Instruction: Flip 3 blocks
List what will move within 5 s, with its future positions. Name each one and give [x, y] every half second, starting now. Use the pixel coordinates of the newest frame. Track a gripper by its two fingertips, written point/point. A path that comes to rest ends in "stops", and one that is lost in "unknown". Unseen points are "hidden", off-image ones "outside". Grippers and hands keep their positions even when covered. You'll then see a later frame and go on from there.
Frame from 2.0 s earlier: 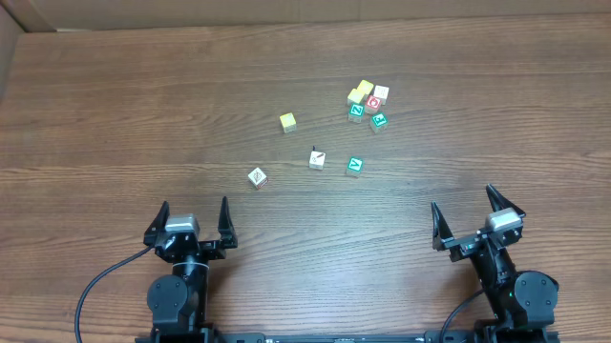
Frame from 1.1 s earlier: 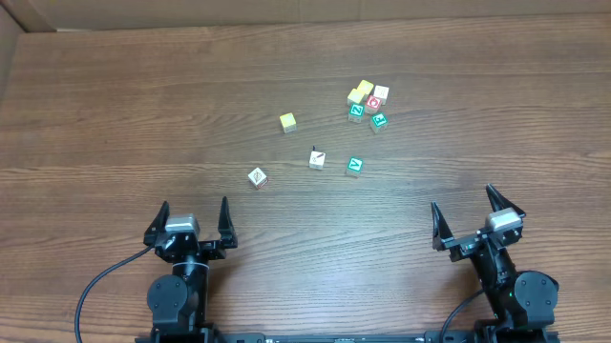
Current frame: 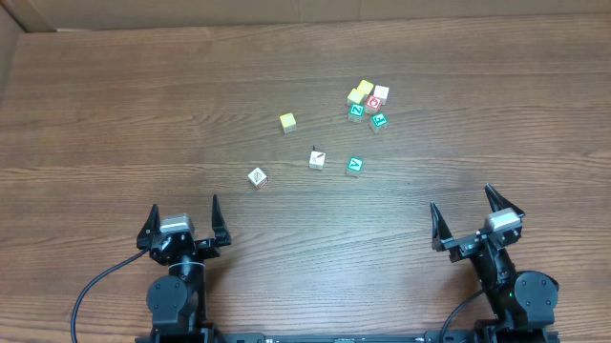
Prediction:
robot's left gripper: [159, 206]/[210, 198] [160, 206]/[211, 198] [180, 199]/[229, 198] [159, 179]/[216, 180] [188, 166]/[236, 153] [225, 179]/[226, 179] [192, 189]/[236, 175] stops
robot's right gripper: [433, 204]/[484, 187] [429, 207]/[479, 187] [428, 208]/[475, 189] [446, 191]/[498, 176] [423, 155]/[467, 159] [405, 161]/[413, 163] [362, 152]/[398, 165] [349, 159]/[381, 170] [346, 160]/[372, 168] [349, 167]/[365, 172] [355, 170]/[369, 172]

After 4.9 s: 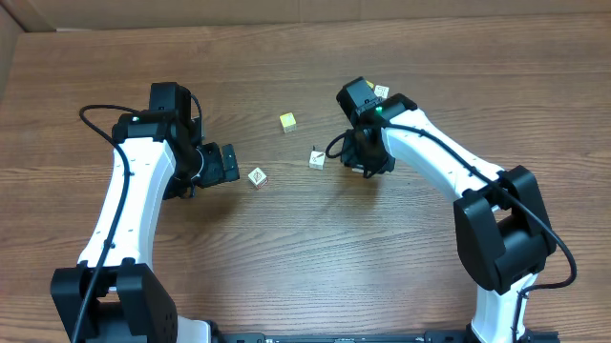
green V letter block: [360, 165] hidden [336, 203] [339, 211] [344, 225] stops
robot's right gripper: [355, 163]/[368, 166] [329, 210]/[346, 209] [317, 192]/[356, 193] [337, 199]/[344, 200] [338, 215]/[351, 215] [328, 213]/[361, 204] [333, 227]/[355, 219] [329, 229]/[349, 224] [335, 228]/[352, 226] stops

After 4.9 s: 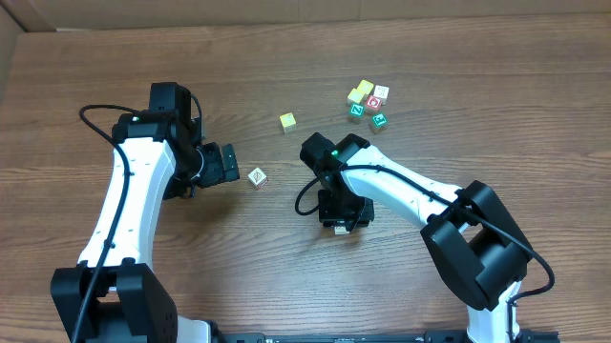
robot's right gripper: [334, 227]/[353, 226] [323, 228]/[363, 226] [335, 226]/[350, 226] [322, 226]/[366, 224] [301, 144]/[339, 156] [298, 151]/[332, 160] [305, 147]/[330, 154] [310, 153]/[334, 159] [309, 157]/[329, 161] [311, 157]/[329, 161] [315, 158]/[325, 160]

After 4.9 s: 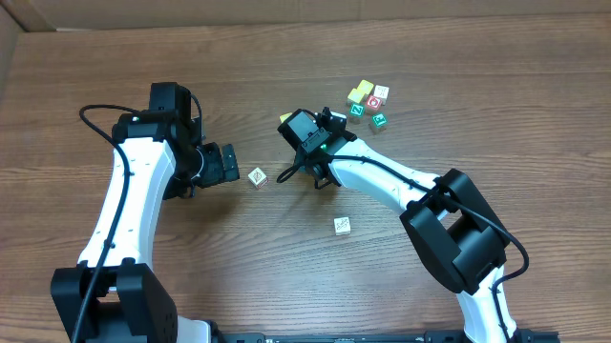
robot's right gripper: [312, 157]/[327, 161] [322, 174]/[333, 175] [321, 208]/[333, 208] [310, 230]/[324, 228] [312, 227]/[326, 225] [312, 229]/[334, 226] [311, 222]/[328, 220] [331, 250]/[331, 250] [328, 260]/[328, 260] [330, 255]/[330, 255] [332, 251]/[332, 251]

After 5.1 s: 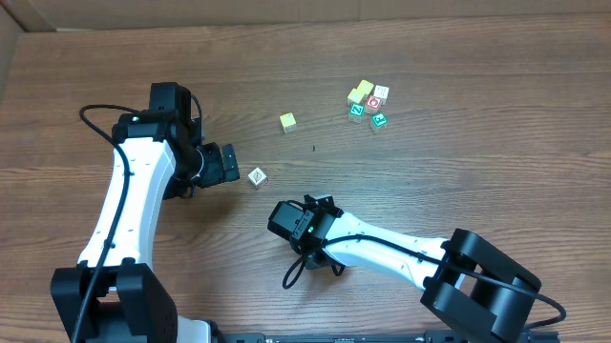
robot's right gripper: [332, 250]/[332, 250] [331, 245]/[332, 245] [330, 242]/[332, 242] [324, 243]/[324, 243] [303, 230]/[303, 230] [311, 228]/[311, 228] [316, 230]/[317, 230] [317, 231]/[318, 230] [308, 212]/[315, 210] [404, 148]/[448, 162] [475, 126]/[514, 153]

